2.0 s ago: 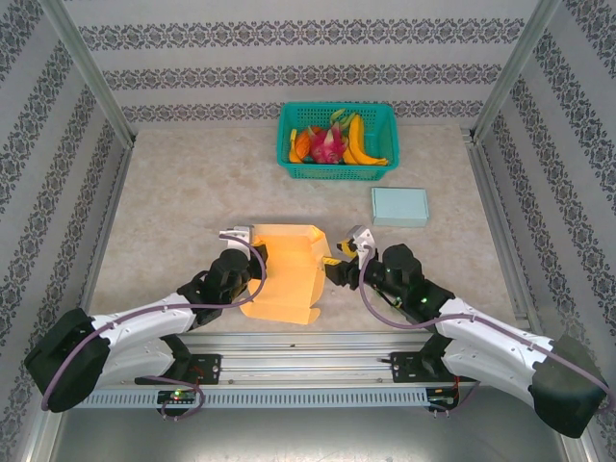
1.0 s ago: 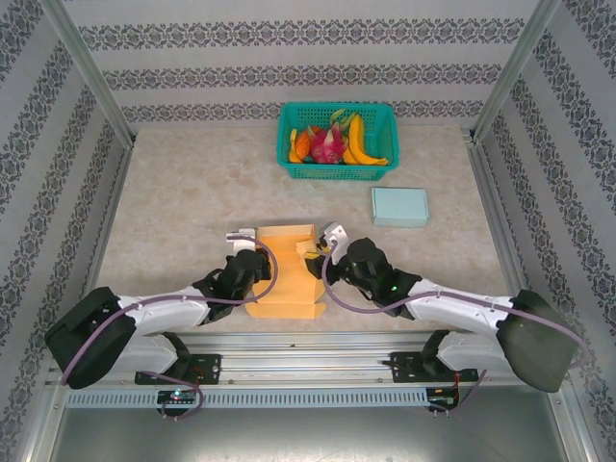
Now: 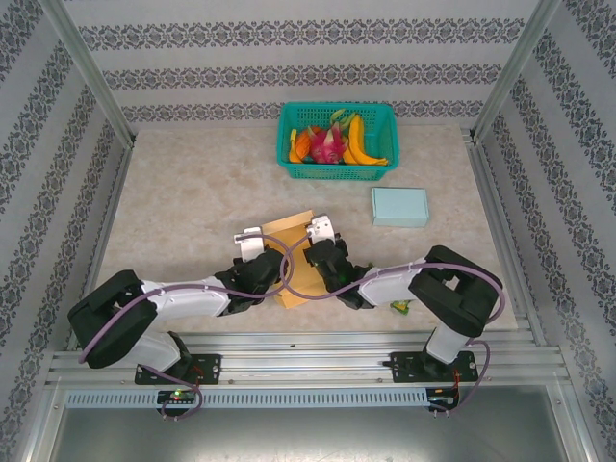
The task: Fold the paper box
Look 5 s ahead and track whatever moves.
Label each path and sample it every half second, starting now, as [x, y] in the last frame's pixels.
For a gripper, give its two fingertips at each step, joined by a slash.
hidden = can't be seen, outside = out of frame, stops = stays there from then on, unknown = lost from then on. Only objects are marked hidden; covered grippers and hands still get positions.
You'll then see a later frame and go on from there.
orange paper box: [296, 261] [297, 262] [297, 263] [299, 265] [295, 265] [294, 264] [296, 263] [296, 267] [302, 270] [309, 272] [310, 272]
robot's left gripper: [260, 248]/[261, 247] [260, 249]/[262, 248] [259, 249]/[261, 249] [261, 249]/[263, 249] [258, 249]/[260, 248] [257, 249]/[259, 249] [260, 247]/[262, 247] [258, 246]/[260, 245] [271, 245]/[273, 245] [281, 245]/[282, 246] [282, 245]/[284, 245]
robot's right gripper: [318, 229]/[321, 228] [317, 229]/[324, 226] [313, 240]/[324, 236] [320, 239]/[328, 237] [316, 240]/[333, 235] [309, 228]/[325, 222] [316, 223]/[325, 221] [322, 240]/[341, 233] [330, 229]/[352, 223] [329, 232]/[350, 226] [336, 237]/[357, 233]

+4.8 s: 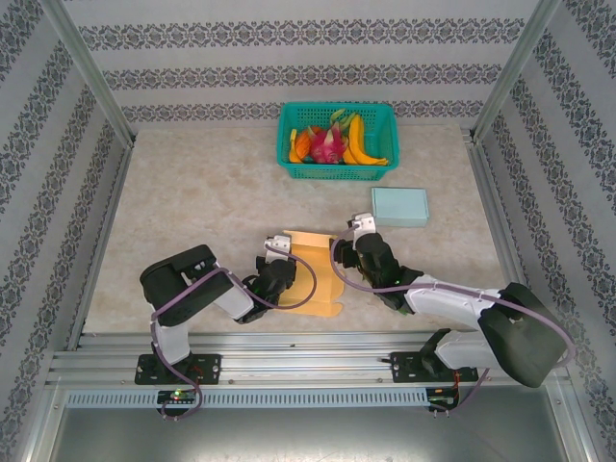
orange paper box: [310, 272] [311, 272] [311, 271] [312, 270] [308, 268] [304, 265] [301, 263] [299, 261] [297, 260] stops
robot's left gripper: [282, 245]/[284, 245] [283, 245]/[284, 245] [283, 245]/[285, 245] [281, 243]/[289, 244] [279, 245]/[285, 247] [279, 247]/[281, 247] [279, 232]/[281, 233] [267, 232]/[281, 234] [258, 236]/[269, 238] [264, 238]/[274, 242] [271, 229]/[280, 233]
robot's right gripper: [336, 237]/[357, 233] [338, 237]/[358, 233] [335, 238]/[352, 236] [334, 237]/[350, 235] [333, 237]/[350, 235] [331, 237]/[348, 235] [327, 234]/[344, 232] stops

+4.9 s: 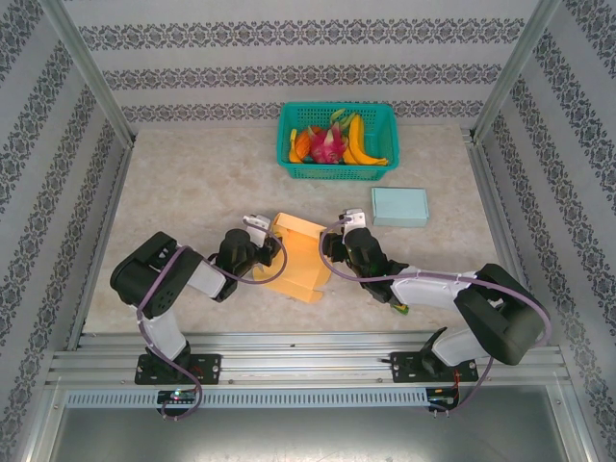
orange paper box: [295, 257] [295, 254] [296, 251] [296, 247] [295, 246] [295, 245] [296, 241] [299, 238] stops
robot's left gripper: [270, 231]/[279, 235] [275, 226]/[281, 230] [282, 223]/[283, 224] [283, 216]/[287, 216] [276, 220]/[284, 222] [259, 233]/[274, 236] [227, 246]/[251, 242] [242, 270]/[262, 263] [258, 255]/[275, 248] [270, 249]/[285, 242] [283, 236]/[283, 236]
robot's right gripper: [325, 233]/[341, 230] [325, 233]/[341, 230] [320, 231]/[336, 228] [317, 230]/[332, 228] [317, 231]/[332, 229] [318, 231]/[333, 229] [325, 226]/[340, 225] [326, 223]/[341, 224] [328, 222]/[343, 223] stops

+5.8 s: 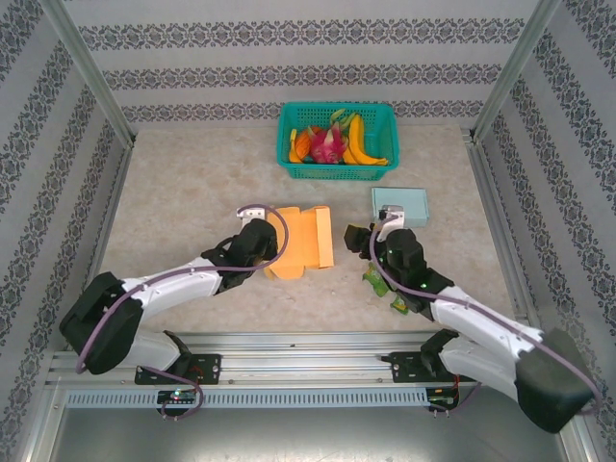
orange paper box: [298, 240] [293, 238] [291, 249] [291, 258] [293, 258] stops
robot's left gripper: [266, 234]/[267, 234] [276, 214]/[277, 215] [288, 223]/[288, 224] [295, 230]/[295, 231] [297, 232]/[297, 233] [295, 236]/[295, 236] [297, 237]/[298, 238] [297, 238]/[297, 238] [299, 240]/[299, 241] [298, 241]/[298, 242] [299, 224]/[302, 232]
robot's right gripper: [350, 225]/[370, 226] [385, 229]/[406, 229] [380, 243]/[405, 237] [343, 249]/[359, 232] [335, 229]/[342, 212] [331, 234]/[334, 219] [322, 243]/[322, 228] [317, 247]/[317, 232] [318, 247]/[317, 236] [317, 243]/[317, 243] [318, 238]/[318, 238]

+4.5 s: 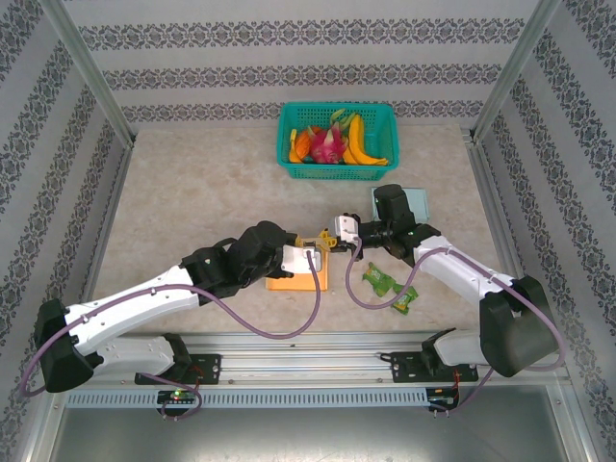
orange paper box: [296, 263] [298, 258] [299, 254] [298, 252] [295, 253] [290, 258] [288, 258] [285, 257] [285, 262] stops
robot's left gripper: [298, 241]/[298, 242] [299, 223]/[302, 231] [268, 198]/[294, 220] [190, 187]/[232, 180] [206, 223]/[239, 206] [234, 239]/[261, 218] [243, 242]/[269, 222] [248, 243]/[272, 224] [255, 250]/[278, 234] [255, 261]/[275, 248] [249, 264]/[269, 250]
robot's right gripper: [317, 243]/[317, 243] [318, 238]/[318, 238] [322, 233]/[322, 233] [321, 232]/[321, 232] [318, 234]/[318, 234] [310, 241]/[310, 241] [304, 242]/[304, 242] [305, 241]/[305, 240] [307, 245]/[307, 243] [314, 257]/[314, 246] [322, 252]/[326, 234]

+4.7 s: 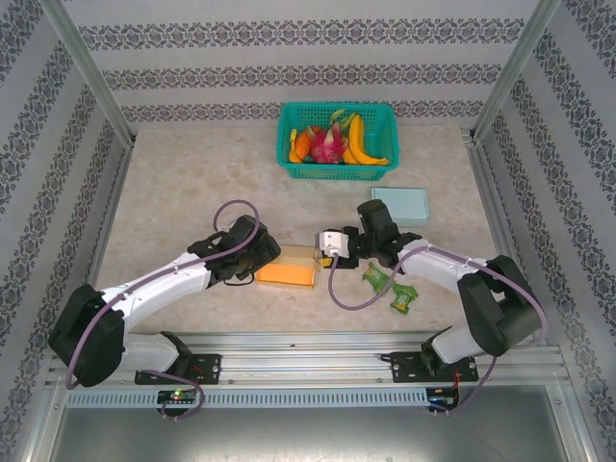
robot's left gripper: [253, 264]/[273, 250] [247, 268]/[267, 254] [247, 271]/[268, 258] [239, 274]/[261, 261] [237, 275]/[260, 263] [240, 265]/[267, 254] [232, 279]/[259, 258] [233, 288]/[258, 263] [242, 280]/[269, 258] [250, 285]/[277, 265] [251, 287]/[279, 266]
robot's right gripper: [320, 259]/[319, 244] [318, 255]/[326, 237] [313, 251]/[329, 244] [306, 263]/[323, 258] stops

